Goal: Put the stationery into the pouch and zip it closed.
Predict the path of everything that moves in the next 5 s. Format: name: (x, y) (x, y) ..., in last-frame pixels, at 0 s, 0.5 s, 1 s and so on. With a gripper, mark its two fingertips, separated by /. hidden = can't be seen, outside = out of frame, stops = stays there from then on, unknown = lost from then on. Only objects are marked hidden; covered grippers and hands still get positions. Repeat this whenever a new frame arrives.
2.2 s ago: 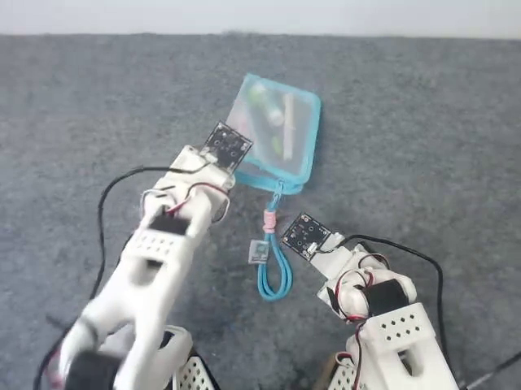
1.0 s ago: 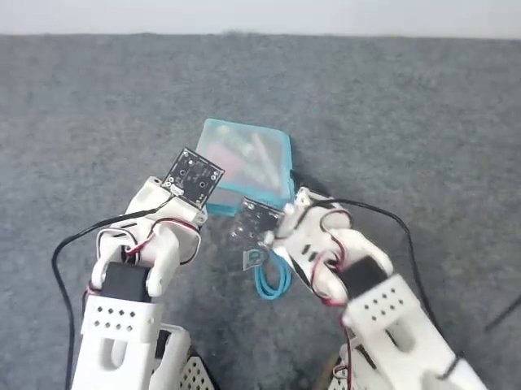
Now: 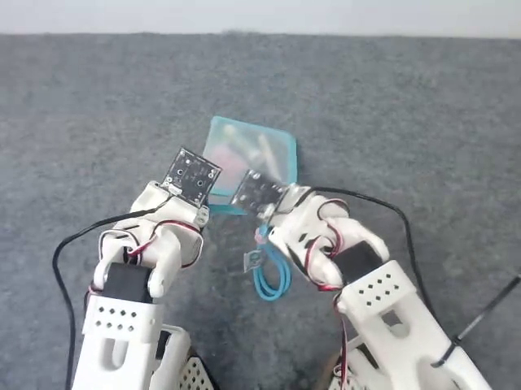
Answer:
blue-trimmed mesh zipper pouch: (247, 167) (254, 166) (259, 163) (266, 163) (274, 164) (282, 165) (277, 158) (272, 151) (268, 145) (266, 149) (265, 157)
left gripper: (199, 184)/(204, 186) (204, 182)/(216, 189) (206, 185)/(219, 193) (214, 189)/(234, 198) (222, 193)/(252, 203) (231, 197)/(270, 209) (196, 190)/(237, 196) (161, 183)/(204, 183) (175, 188)/(218, 194) (228, 202)/(270, 214) (234, 198)/(261, 201)
right gripper: (264, 197)/(281, 184) (277, 187)/(284, 182) (287, 177)/(293, 173) (300, 174)/(306, 171) (313, 174)/(319, 171) (326, 173)/(333, 171) (317, 167)/(323, 165) (307, 162)/(314, 159) (299, 156)/(306, 153) (293, 159)/(299, 156) (287, 171)/(293, 167)

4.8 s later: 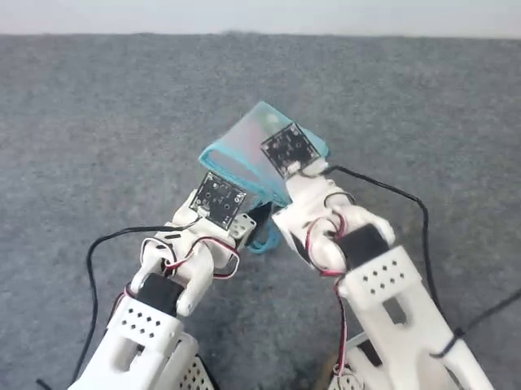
blue-trimmed mesh zipper pouch: (265, 156) (269, 157) (281, 157) (280, 160) (286, 160) (304, 157) (293, 139) (289, 139) (274, 135) (277, 149) (273, 151)
left gripper: (231, 200)/(273, 202) (232, 193)/(245, 198) (214, 182)/(225, 186) (205, 181)/(216, 184) (214, 186)/(224, 189) (244, 199)/(252, 204) stops
right gripper: (287, 168)/(294, 164) (290, 174)/(297, 170) (318, 171)/(324, 167) (363, 170)/(371, 167) (354, 182)/(367, 177) (285, 213)/(309, 200) (291, 186)/(319, 171) (284, 191)/(317, 167) (278, 186)/(310, 161) (293, 191)/(326, 167) (295, 202)/(325, 172)

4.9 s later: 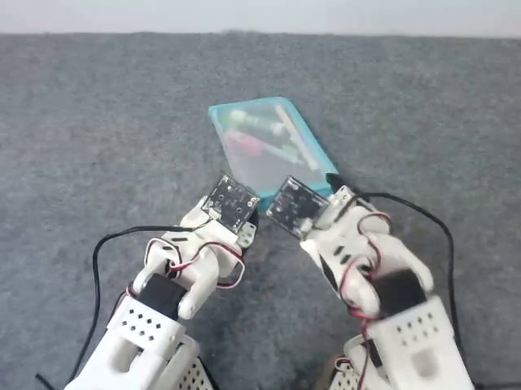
blue-trimmed mesh zipper pouch: (274, 151) (267, 152) (259, 149) (253, 144) (254, 142) (259, 135) (277, 135) (294, 134) (315, 144) (320, 157) (325, 170)
left gripper: (246, 199)/(256, 204) (229, 196)/(240, 202) (212, 190)/(224, 195) (199, 184)/(212, 187) (202, 184)/(214, 187) (212, 185)/(224, 189) (216, 184)/(232, 188) (202, 172)/(232, 181) (198, 179)/(255, 193) (200, 182)/(256, 196) (202, 185)/(257, 200)
right gripper: (297, 206)/(327, 173) (286, 190)/(317, 166) (281, 185)/(315, 165) (274, 190)/(321, 163) (267, 180)/(306, 153) (281, 163)/(294, 153) (314, 153)/(321, 148) (336, 152)/(344, 148) (350, 161)/(361, 158) (336, 169)/(362, 166) (321, 176)/(364, 174)

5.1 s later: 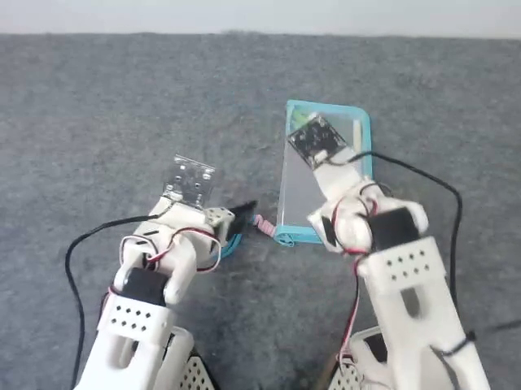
left gripper: (203, 186)/(257, 201) (160, 185)/(210, 182) (146, 204)/(194, 198) (152, 234)/(199, 236) (153, 235)/(199, 241) stops
right gripper: (318, 178)/(364, 175) (341, 208)/(369, 202) (361, 234)/(377, 229) (379, 258)/(388, 255) stops

